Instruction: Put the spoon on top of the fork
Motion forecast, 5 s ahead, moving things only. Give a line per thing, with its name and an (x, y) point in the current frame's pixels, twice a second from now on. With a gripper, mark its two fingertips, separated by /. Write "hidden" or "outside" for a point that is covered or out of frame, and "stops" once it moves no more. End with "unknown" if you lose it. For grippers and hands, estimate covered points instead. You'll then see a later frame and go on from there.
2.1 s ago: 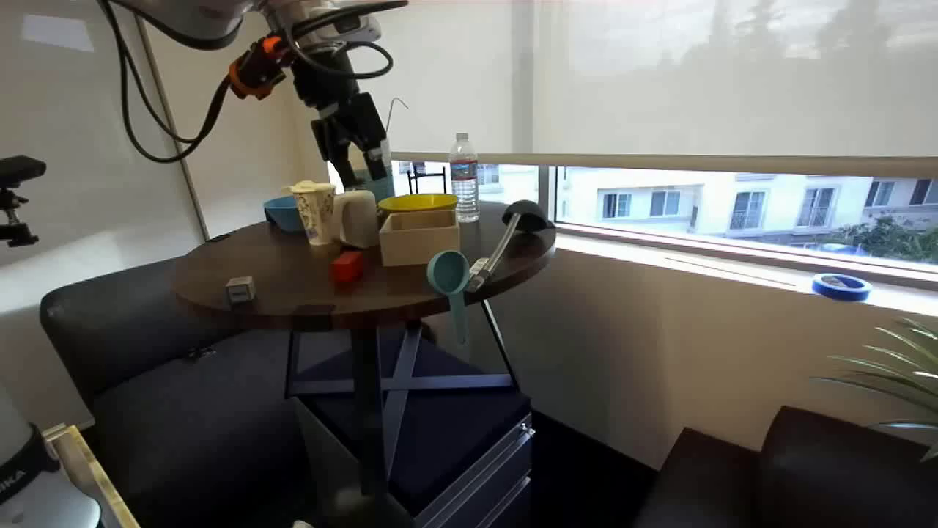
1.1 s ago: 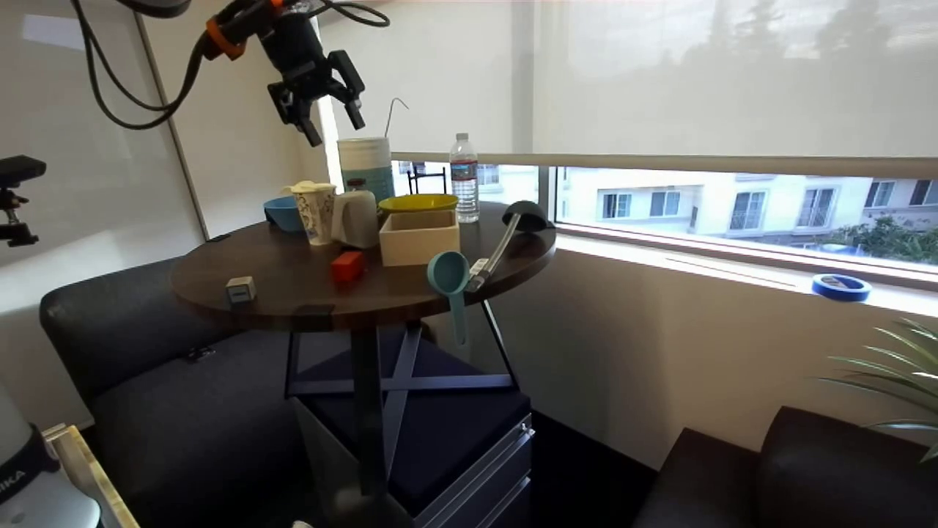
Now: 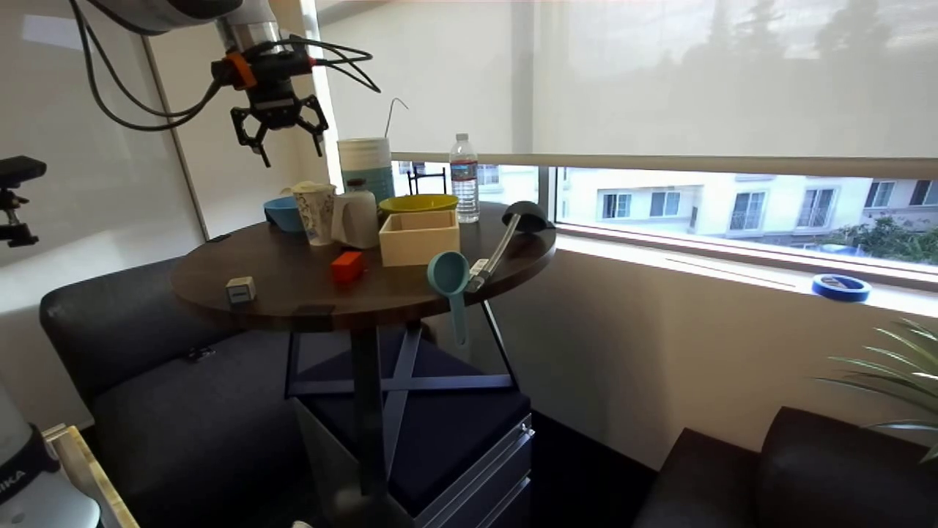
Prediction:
gripper: (319, 155)/(272, 165) (306, 165)/(258, 170) (311, 167)/(265, 174) (328, 174)/(285, 182) (335, 176)/(305, 183) (337, 178)/(307, 185) (334, 181)/(309, 186) (335, 182)/(311, 188) (335, 182)/(315, 187) stops

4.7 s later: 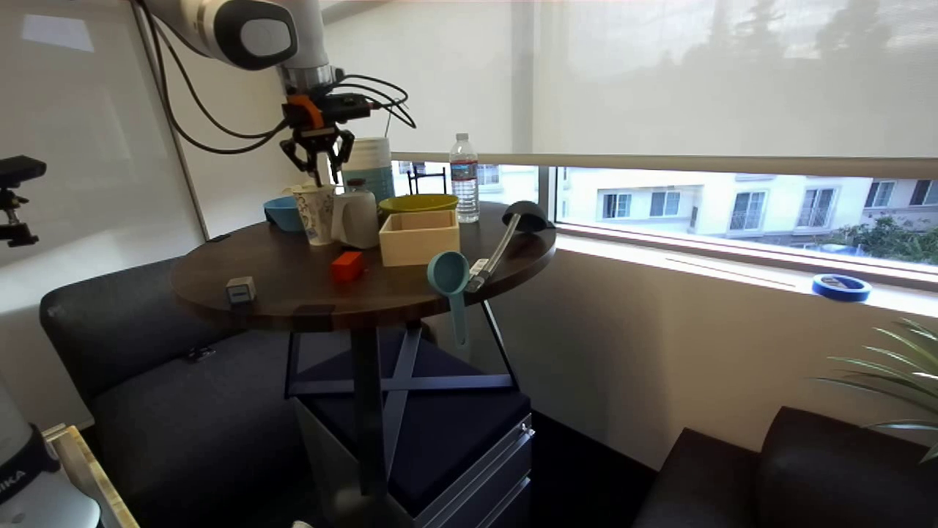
pale spoon: (319, 185) (321, 185) (322, 185) (323, 182) (317, 174) (290, 166) (275, 176) (274, 181) (282, 183) (289, 186) (294, 185)
gripper: (335, 183)/(319, 187) (334, 183)/(322, 186) (331, 184)/(325, 185) (330, 183)/(325, 184) (329, 171)/(324, 173) (294, 166)/(288, 167) (272, 177)/(266, 178) (280, 183)/(274, 184) (288, 181)/(282, 182) (295, 186)/(289, 187) (299, 184)/(293, 185)

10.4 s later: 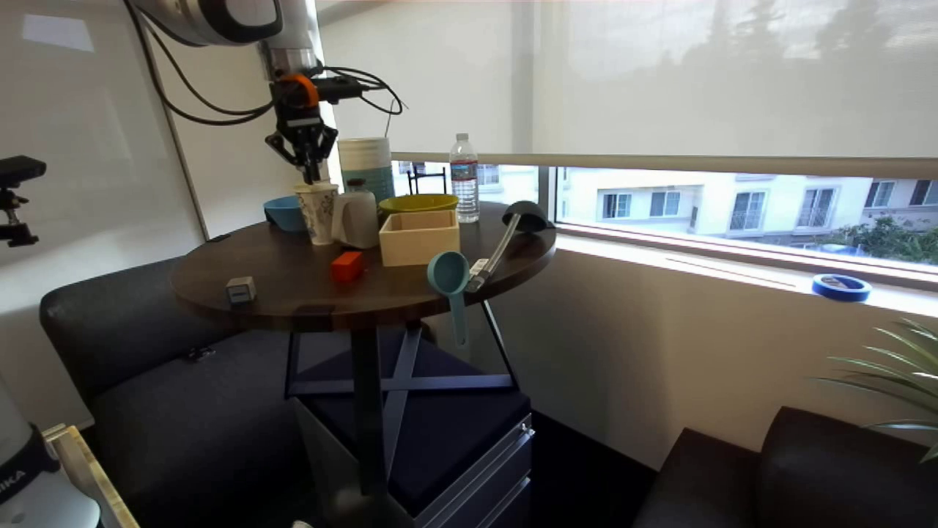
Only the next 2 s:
gripper: (316, 182)/(311, 183) (318, 182)/(313, 183) (319, 182)/(312, 183) (329, 176)/(301, 182) (328, 136)/(281, 144)

